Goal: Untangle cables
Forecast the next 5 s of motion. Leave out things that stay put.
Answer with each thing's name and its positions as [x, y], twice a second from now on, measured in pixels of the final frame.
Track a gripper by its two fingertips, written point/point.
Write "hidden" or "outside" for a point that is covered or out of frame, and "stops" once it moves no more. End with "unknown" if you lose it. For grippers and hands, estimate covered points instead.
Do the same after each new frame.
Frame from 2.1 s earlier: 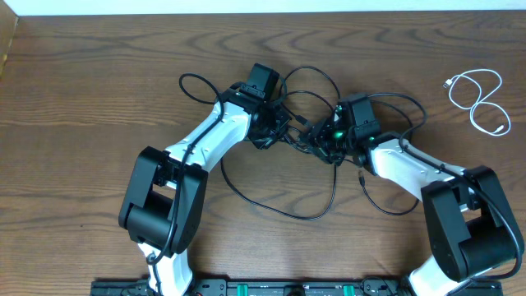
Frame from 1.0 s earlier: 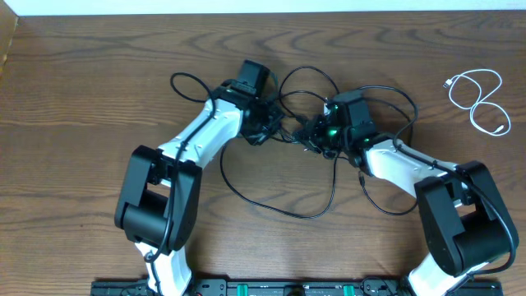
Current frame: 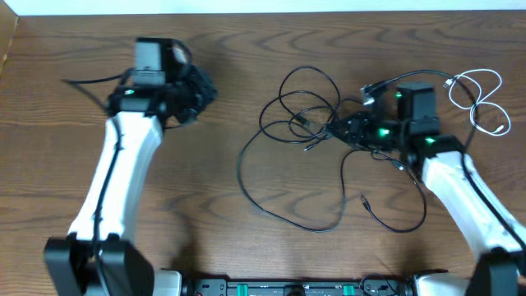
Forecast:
long black cable: [330, 173] [330, 172] [330, 172] [330, 172] [330, 172] [330, 171] [330, 170] [327, 164] [320, 154] [332, 177] [334, 184]
robot's left gripper: [213, 89]/[214, 89] [246, 110]/[268, 97] [289, 139]/[308, 119] [307, 134]/[318, 121] [309, 136]/[316, 123] [318, 143]/[326, 129] [317, 133]/[318, 132] [302, 109]/[303, 108] [260, 83]/[260, 82] [188, 52]/[189, 52] [233, 101]/[245, 93]
robot's right gripper: [329, 127]/[329, 127] [323, 127]/[323, 127] [323, 123]/[323, 123] [324, 123]/[324, 123] [324, 123]/[324, 123] [324, 123]/[324, 123] [324, 123]/[324, 123] [329, 128]/[329, 128] [344, 126]/[344, 126] [380, 122]/[380, 122] [346, 119]/[346, 119]

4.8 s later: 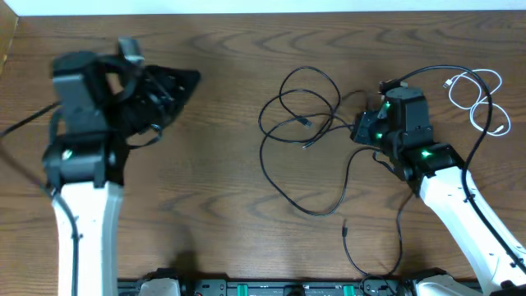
long black cable: [335, 183] [331, 185] [330, 187] [328, 187] [320, 181] [296, 128] [274, 92] [258, 84] [298, 124] [323, 128] [396, 118]
robot's left gripper: [200, 81]/[202, 78] [279, 123]/[298, 125] [307, 149]/[321, 166] [306, 139]/[320, 156] [310, 125]/[311, 126] [261, 62]/[263, 63] [172, 5]/[174, 5] outside outside [125, 43]/[127, 42] [161, 80]/[162, 79]
robot's right gripper: [359, 118]/[359, 118] [341, 121]/[341, 121] [334, 123]/[334, 123] [332, 123]/[332, 123] [336, 123]/[336, 123] [339, 124]/[339, 124] [339, 123]/[339, 123] [345, 128]/[345, 128] [370, 127]/[370, 127] [361, 107]/[361, 107] [511, 20]/[511, 20]

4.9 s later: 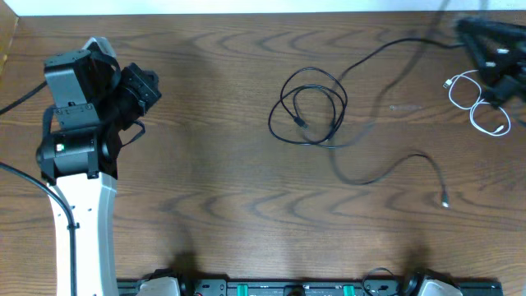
long black cable: [390, 111] [420, 144] [437, 164] [438, 164] [439, 164] [442, 165] [451, 166] [460, 167] [463, 170] [463, 171] [456, 169]
robot's left gripper: [157, 78]/[158, 77] [195, 87]/[197, 86] [213, 103]/[215, 102] [206, 107]/[210, 105] [202, 120]/[212, 116] stops
robot's right gripper: [466, 24]/[466, 24] outside [518, 91]/outside [428, 101]/[453, 124] [328, 134]/[349, 129] [298, 140]/[305, 137] [314, 109]/[314, 109] [424, 98]/[424, 98] [441, 130]/[472, 145] [426, 137]/[465, 157] [446, 131]/[491, 151]

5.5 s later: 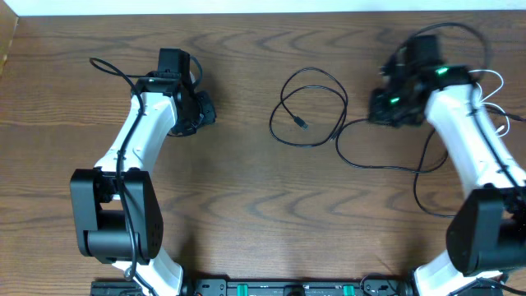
long black cable: [445, 167] [444, 167] [458, 165] [474, 162] [482, 161] [479, 164] stops
short black cable: [309, 108] [309, 108] [309, 108] [309, 108] [309, 108] [309, 108] [308, 108] [306, 111] [306, 111] [304, 113] [297, 117]
robot's right gripper: [366, 118]/[366, 118] [327, 145]/[327, 145] [330, 151]/[330, 151] [386, 142]/[386, 142] [437, 155]/[440, 157] [381, 111]/[408, 118] [339, 103]/[355, 102] [340, 101]/[340, 101] [333, 79]/[355, 74] [320, 93]/[336, 86] [313, 101]/[321, 96]

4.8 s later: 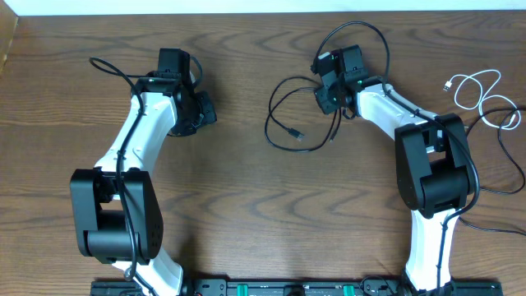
short black cable: [302, 113] [293, 120] stops
robot's right gripper: [318, 97]/[328, 92] [308, 104]/[318, 97] [294, 109]/[305, 98] [295, 107]/[308, 94] [301, 115]/[310, 106] [295, 103]/[310, 89] [300, 108]/[308, 100] [296, 102]/[308, 91] [303, 106]/[306, 103] [297, 101]/[308, 92] [298, 108]/[308, 99]

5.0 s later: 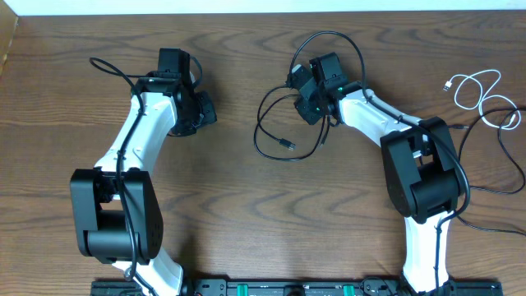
short black cable: [290, 121] [290, 121] [290, 121] [290, 121] [289, 123] [289, 123] [296, 112] [321, 93] [385, 75] [389, 78] [376, 83]
robot's right gripper: [298, 108]/[308, 100] [294, 100]/[306, 89] [297, 108]/[307, 98] [296, 100]/[307, 90] [307, 106]/[315, 99] [318, 106]/[323, 103] [324, 95]/[324, 95] [379, 59]/[379, 59] [494, 79]/[494, 79] [479, 83]/[521, 101] [471, 85]/[520, 106]

